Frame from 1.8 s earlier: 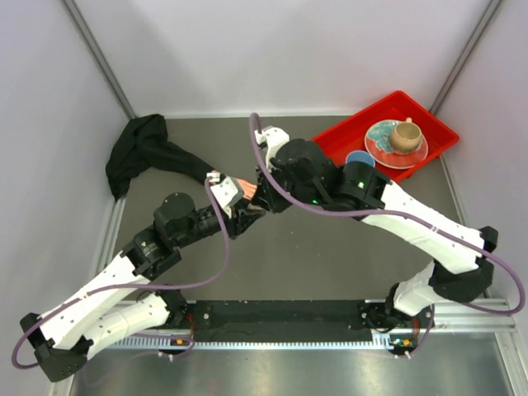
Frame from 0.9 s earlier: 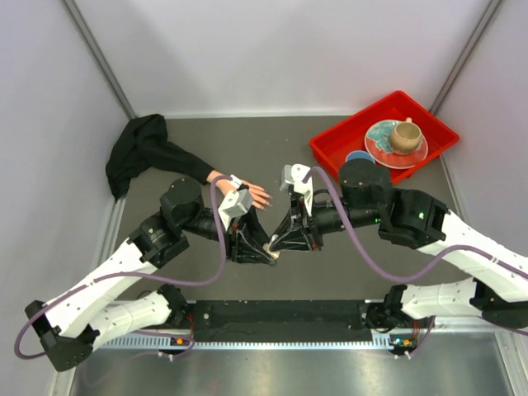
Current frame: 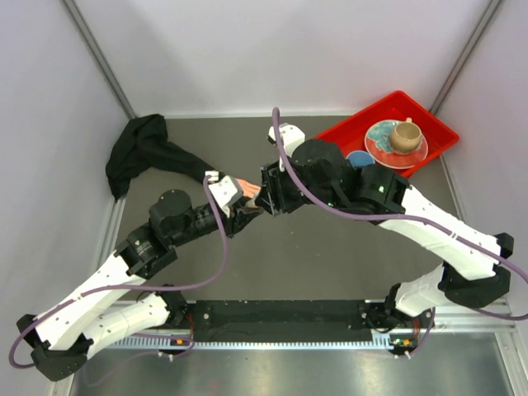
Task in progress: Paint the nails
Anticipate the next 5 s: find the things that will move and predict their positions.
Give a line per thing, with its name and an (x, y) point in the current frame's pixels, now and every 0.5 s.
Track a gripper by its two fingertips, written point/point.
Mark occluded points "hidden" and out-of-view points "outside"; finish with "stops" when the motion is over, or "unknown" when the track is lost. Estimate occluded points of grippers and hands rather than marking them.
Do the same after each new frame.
beige nail polish bottle: (252, 204) (252, 204) (263, 227) (271, 243) (271, 240) (271, 237) (271, 237) (272, 236) (272, 235) (271, 235) (267, 228)
white nail polish brush cap: (257, 196) hidden hidden (275, 230) (276, 226) (276, 221) (277, 220) (278, 218) (280, 217) (280, 215) (285, 206)
robot's left gripper: (258, 202)/(263, 209) (260, 203)/(264, 209) (269, 221)/(272, 228) (281, 253)/(279, 260) (278, 241)/(278, 249) (277, 239)/(278, 247) (277, 238)/(278, 246) (279, 237)/(279, 245) stops
robot's right gripper: (257, 201)/(269, 194) (253, 199)/(260, 196) (261, 213)/(262, 212) (272, 236)/(273, 234) (273, 228)/(273, 226) (274, 223)/(275, 221) (274, 222)/(275, 220) (276, 220)/(276, 219) (277, 219)/(277, 217) (277, 218)/(278, 216) (280, 214)/(281, 212)

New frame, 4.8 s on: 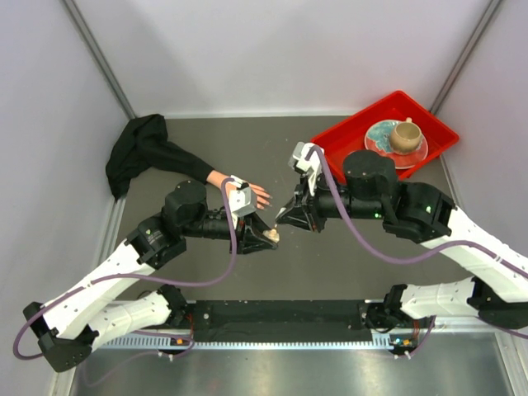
beige nail polish bottle: (271, 235) (258, 212) (238, 187) (232, 168) (240, 169) (244, 175) (231, 167) stops
white nail polish brush cap: (280, 214) (294, 191) (294, 174) (282, 177) hidden hidden hidden hidden hidden hidden hidden
robot's left gripper: (278, 237)/(278, 245) (262, 212)/(266, 219) (237, 184)/(244, 187) (230, 166)/(237, 167) (243, 166)/(249, 168) (249, 178)/(254, 180) (229, 160)/(235, 162) stops
robot's right gripper: (278, 216)/(279, 214) (293, 190)/(294, 188) (291, 173)/(292, 172) (278, 179)/(280, 179) (274, 185)/(276, 185) (274, 189)/(275, 189) (272, 188)/(273, 188) stops

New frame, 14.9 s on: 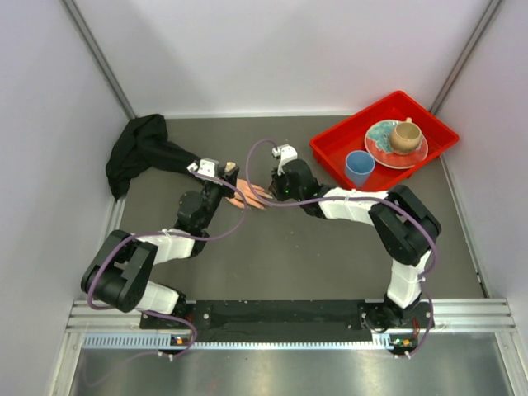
beige nail polish bottle: (230, 167) (230, 167) (230, 167) (230, 167) (231, 167) (234, 167) (249, 172) (284, 210) (286, 224) stops
white nail polish brush cap: hidden hidden hidden hidden hidden hidden (304, 175) (318, 189) (302, 209) (294, 209) (292, 208)
robot's left gripper: (230, 165)/(237, 166) (230, 165)/(236, 166) (230, 165)/(237, 167) (230, 165)/(237, 167) (231, 165)/(237, 167) (233, 164)/(238, 166) (255, 171)/(260, 175) (294, 218)/(294, 225) (293, 227)/(293, 234) stops
robot's right gripper: (272, 187)/(273, 187) (270, 189)/(271, 188) (270, 188)/(271, 188) (272, 192)/(273, 191) (274, 193)/(275, 193) (279, 185)/(280, 185) (310, 174)/(311, 174) (318, 191)/(319, 190) (298, 212)/(299, 210) (292, 211)/(293, 210) (289, 210)/(290, 209)

